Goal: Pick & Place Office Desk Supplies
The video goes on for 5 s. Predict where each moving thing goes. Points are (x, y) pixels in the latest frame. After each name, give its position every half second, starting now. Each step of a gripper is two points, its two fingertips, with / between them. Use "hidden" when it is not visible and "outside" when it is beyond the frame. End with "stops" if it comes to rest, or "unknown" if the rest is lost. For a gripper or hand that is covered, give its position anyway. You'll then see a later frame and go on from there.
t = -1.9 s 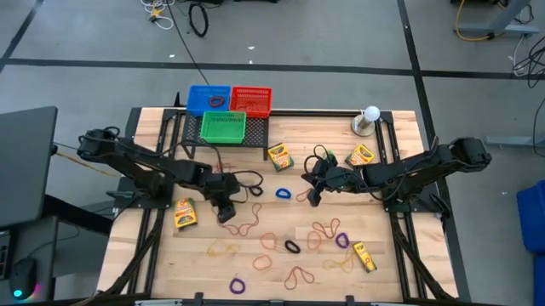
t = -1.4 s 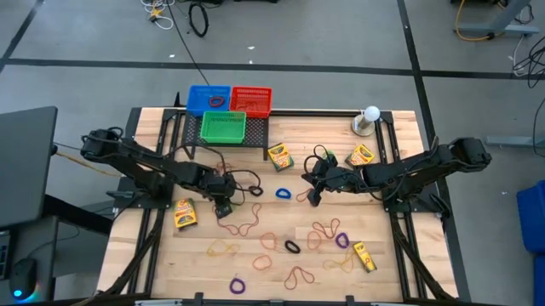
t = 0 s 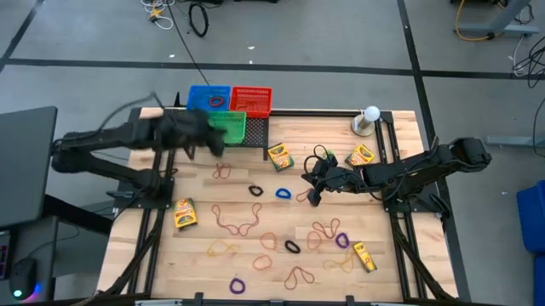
red rubber band: (305, 195) (305, 195) (305, 195) (305, 195) (305, 195) (305, 195) (305, 195) (305, 194) (303, 187) (294, 159) (285, 130)
robot's left gripper: (225, 126)/(226, 126) (200, 97)/(200, 97) (195, 97)/(198, 98) (199, 87)/(204, 89) (234, 109)/(234, 109) (247, 154)/(247, 154) (255, 171)/(255, 171) (250, 169)/(250, 169) stops
robot's right gripper: (302, 177)/(302, 176) (302, 177)/(302, 176) (302, 176)/(302, 176) (302, 176)/(302, 176) (302, 175)/(302, 174) (303, 176)/(303, 176) (313, 185)/(316, 181) (312, 192)/(313, 187) (312, 190)/(313, 190) (306, 180)/(306, 180) (284, 121)/(284, 121)

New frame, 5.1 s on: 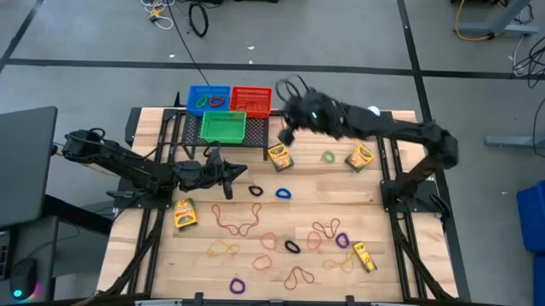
red rubber band: (284, 124) hidden hidden (255, 105) stops
robot's right gripper: (279, 109)/(279, 109) (257, 89)/(257, 89) (253, 94)/(253, 94) (253, 95)/(257, 90) (258, 96)/(263, 89) (282, 123)/(283, 123) (306, 143)/(307, 142) (312, 156)/(312, 156) (313, 164)/(313, 163) (311, 197)/(311, 197) (326, 235)/(326, 235)

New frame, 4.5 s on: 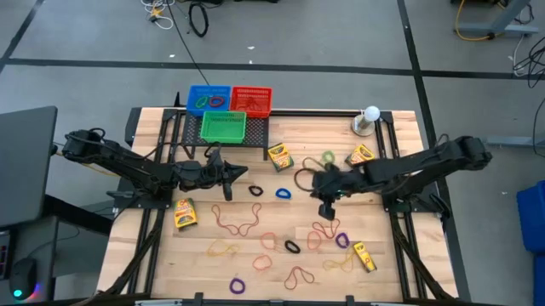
orange rubber band: (314, 241) (314, 241) (314, 241) hidden hidden hidden hidden (297, 213) (277, 186) (277, 174) (276, 174)
robot's left gripper: (248, 169)/(248, 169) (248, 168)/(248, 169) (248, 169)/(248, 169) (248, 169)/(248, 169) (248, 169)/(248, 169) (248, 168)/(248, 168) (248, 166)/(248, 166) (248, 155)/(248, 155) (258, 142)/(258, 142) (264, 156)/(262, 161) (275, 162)/(272, 175)
robot's right gripper: (311, 197)/(311, 197) (326, 235)/(326, 235) (331, 245)/(331, 236) (317, 243)/(312, 235) (321, 247)/(317, 242) (316, 247)/(315, 246) (310, 243)/(310, 243) (299, 213)/(299, 213) (276, 185)/(276, 185) (277, 174)/(277, 173) (277, 175)/(277, 174)

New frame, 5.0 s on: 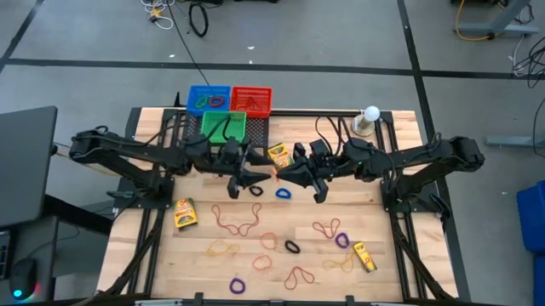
orange rubber band: (276, 174) (276, 174) (276, 174) (276, 174) (263, 152) (249, 116) (241, 96) (242, 105) stops
robot's left gripper: (275, 162)/(272, 175) (274, 168)/(273, 170) (274, 168)/(272, 174) (277, 165)/(276, 171) (269, 151)/(269, 152) (241, 104)/(241, 104) (249, 88)/(249, 88) (251, 94)/(254, 96) (246, 84)/(250, 89) (242, 92)/(242, 93) (237, 98)/(244, 100)

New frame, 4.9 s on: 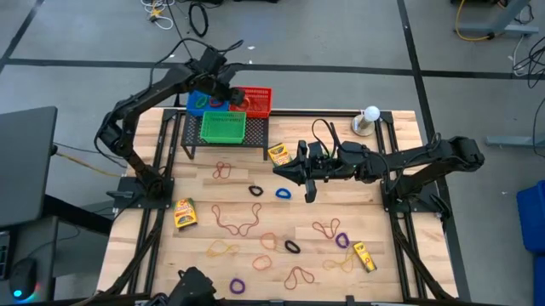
yellow crayon box: (185, 213) (185, 213) (185, 213) (185, 213) (185, 213) (185, 213) (185, 213) (187, 214) (199, 215) (210, 216) (239, 206)
robot's left gripper: (238, 99)/(244, 102) (233, 92)/(240, 92) (237, 95)/(242, 98) (236, 103)/(236, 103) (208, 152)/(208, 152) (200, 199)/(200, 199) (191, 225)/(191, 228) (186, 219)/(189, 226) (195, 227)/(195, 227) (215, 218)/(215, 218) (250, 196)/(250, 196)
robot's right gripper: (274, 170)/(274, 170) (274, 170)/(274, 170) (274, 170)/(274, 170) (273, 158)/(273, 158) (274, 159)/(274, 159) (274, 159)/(274, 158) (273, 163)/(273, 163) (274, 171)/(274, 171) (274, 171)/(274, 171) (275, 172)/(275, 172) (288, 187)/(288, 186)

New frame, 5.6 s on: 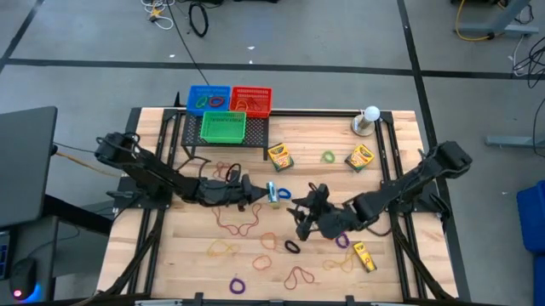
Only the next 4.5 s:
yellow crayon box: (272, 195) (273, 189) (275, 187) (281, 197) (287, 208) (290, 214) (289, 215) (289, 215) (263, 199) (250, 186)
robot's left gripper: (270, 191)/(270, 191) (271, 183)/(271, 183) (272, 181)/(272, 181) (271, 183)/(270, 184) (239, 188)/(239, 191) (236, 197)/(236, 198) (239, 199)/(240, 201) (242, 196)/(242, 199) (240, 177)/(238, 189) (247, 173)/(247, 189)
robot's right gripper: (287, 208)/(291, 200) (268, 204)/(280, 192) (269, 192)/(277, 185) (280, 192)/(285, 186) (281, 211)/(283, 204) (293, 222)/(301, 209) (294, 230)/(301, 217) (297, 225)/(299, 220) (265, 203)/(266, 195) (257, 193)/(257, 185)

